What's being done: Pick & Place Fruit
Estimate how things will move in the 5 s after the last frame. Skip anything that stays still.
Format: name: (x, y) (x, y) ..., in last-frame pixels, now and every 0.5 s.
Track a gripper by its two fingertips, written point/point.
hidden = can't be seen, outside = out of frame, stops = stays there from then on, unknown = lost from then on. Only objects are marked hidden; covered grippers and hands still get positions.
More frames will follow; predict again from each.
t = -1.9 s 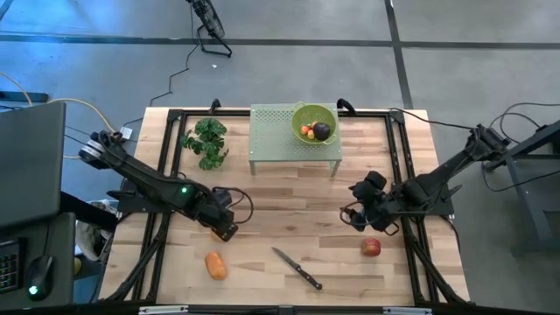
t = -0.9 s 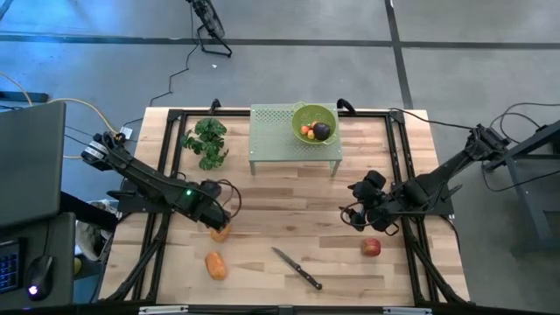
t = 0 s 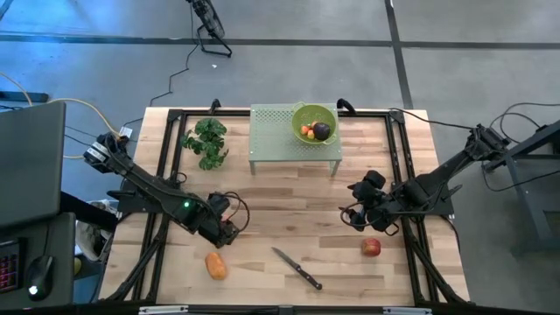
robot's left gripper: (219, 218)/(230, 226) (218, 222)/(229, 230) (215, 221)/(226, 229) (215, 221)/(226, 230) (216, 219)/(226, 227) (214, 216)/(225, 225) (218, 222)/(229, 230) (223, 227)/(234, 235) (223, 226)/(233, 235) (222, 227)/(231, 236) (220, 229)/(229, 239)

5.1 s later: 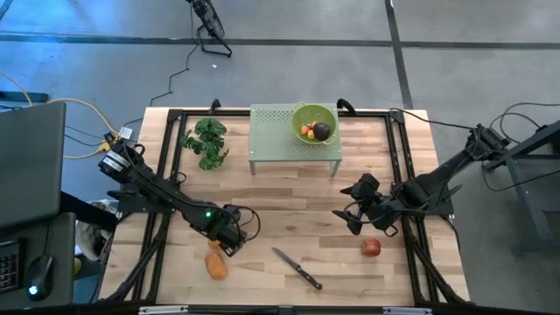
orange-brown potato: (218, 238) (219, 238) (219, 239) (219, 240) (219, 241) hidden hidden (256, 221) (270, 215) (282, 210) (285, 210)
robot's left gripper: (220, 229)/(229, 239) (218, 228)/(229, 242) (216, 228)/(228, 245) (217, 231)/(228, 249) (220, 233)/(226, 244) (226, 233)/(232, 245) (243, 224)/(248, 237) (259, 216)/(264, 230) (281, 202)/(284, 217) (290, 203)/(292, 219) (294, 202)/(295, 219)
robot's right gripper: (332, 210)/(340, 192) (332, 210)/(340, 192) (332, 210)/(340, 192) (332, 210)/(340, 192) (332, 210)/(340, 192) (332, 210)/(340, 192) (332, 211)/(339, 191) (326, 217)/(329, 195) (323, 218)/(325, 196) (316, 220)/(318, 195) (303, 232)/(301, 203)

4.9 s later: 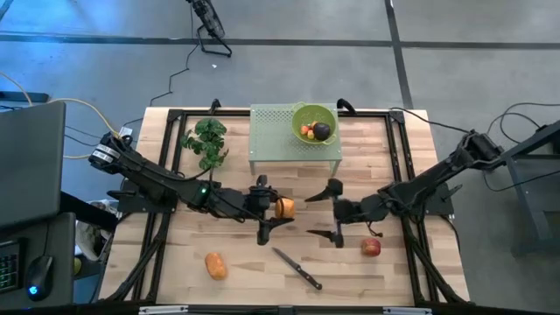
orange-brown potato: (284, 209) (286, 212) (287, 213) (288, 211) (288, 210) (288, 209) (289, 208) (288, 205) (287, 202) (290, 196) (300, 184)
robot's left gripper: (293, 201)/(294, 218) (295, 205)/(295, 222) (295, 205)/(295, 222) (296, 204)/(296, 222) (296, 203)/(296, 220) (297, 201)/(297, 218) (297, 201)/(298, 218) (296, 200)/(297, 219) (292, 196)/(293, 223) (281, 189)/(284, 216) (269, 187)/(272, 213)
robot's right gripper: (306, 231)/(305, 202) (294, 229)/(295, 201) (290, 228)/(289, 200) (283, 227)/(282, 199) (282, 221)/(281, 202) (282, 219)/(281, 204) (282, 218)/(281, 203) (281, 216)/(281, 202) (280, 210)/(282, 197) (282, 204)/(285, 192) (295, 194)/(299, 183)

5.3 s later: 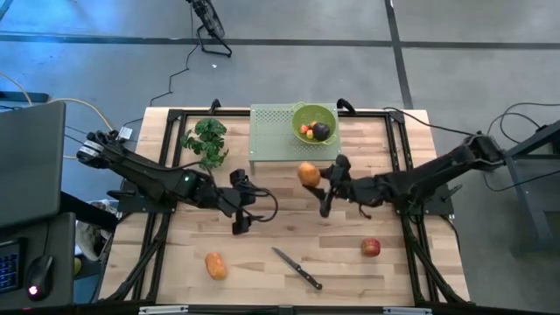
orange-brown potato: (309, 175) (320, 140) (330, 106) (322, 103) (310, 112) (307, 116) (307, 122) stops
robot's left gripper: (262, 191)/(264, 216) (253, 197)/(254, 221) (251, 196)/(253, 220) (251, 196)/(253, 220) (251, 196)/(253, 220) (251, 196)/(253, 220) (249, 196)/(251, 220) (244, 198)/(247, 221) (237, 216)/(235, 241) (227, 241)/(216, 266) (225, 250)/(211, 272)
robot's right gripper: (302, 184)/(307, 173) (314, 143)/(320, 134) (321, 111)/(328, 104) (315, 112)/(323, 106) (306, 122)/(314, 116) (303, 126)/(312, 118) (302, 127)/(314, 115) (314, 130)/(324, 118) (316, 157)/(324, 142) (316, 163)/(323, 148) (315, 161)/(322, 147)

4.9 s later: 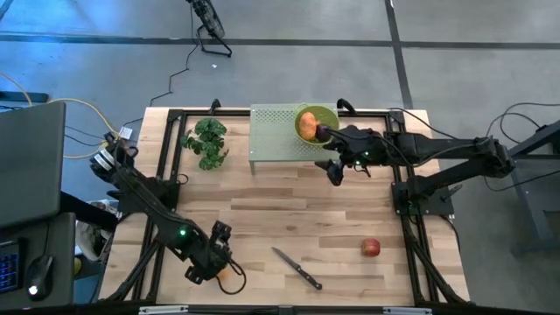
orange-brown potato: hidden hidden hidden hidden hidden hidden hidden (247, 234) (261, 227) (274, 220) (280, 215)
robot's left gripper: (227, 247)/(214, 270) (225, 255)/(210, 275) (227, 256)/(213, 275) (230, 255)/(218, 276) (227, 259)/(221, 271) (231, 257)/(225, 269) (244, 238)/(239, 250) (249, 225)/(245, 238) (269, 224)/(266, 237) (283, 212)/(282, 227) (287, 209)/(286, 225)
robot's right gripper: (315, 162)/(323, 147) (313, 160)/(321, 146) (313, 160)/(320, 146) (313, 162)/(320, 148) (312, 166)/(319, 151) (318, 182)/(322, 166) (328, 201)/(330, 183) (327, 216)/(328, 198) (322, 223)/(323, 204) (308, 225)/(308, 205) (288, 223)/(290, 203)

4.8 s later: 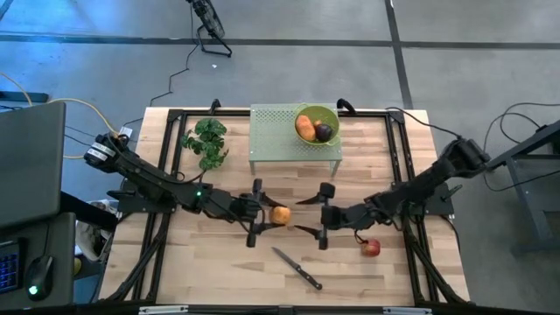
orange-brown potato: (280, 215) (281, 213) (283, 207) (285, 201) (285, 201) (285, 201) (287, 197) (301, 171) (318, 141) (322, 127) (323, 117)
robot's left gripper: (287, 209)/(285, 225) (288, 207)/(286, 224) (290, 197)/(290, 213) (292, 192)/(291, 208) (292, 192)/(291, 208) (292, 193)/(291, 210) (288, 187)/(286, 215) (274, 188)/(272, 214) (268, 194)/(266, 219) stops
robot's right gripper: (294, 225)/(296, 204) (283, 227)/(283, 206) (281, 222)/(280, 200) (280, 213)/(279, 199) (280, 211)/(280, 198) (279, 211)/(280, 197) (281, 204)/(283, 192) (294, 180)/(299, 169) (310, 147)/(317, 138) (320, 126)/(328, 118) (323, 111)/(332, 104)

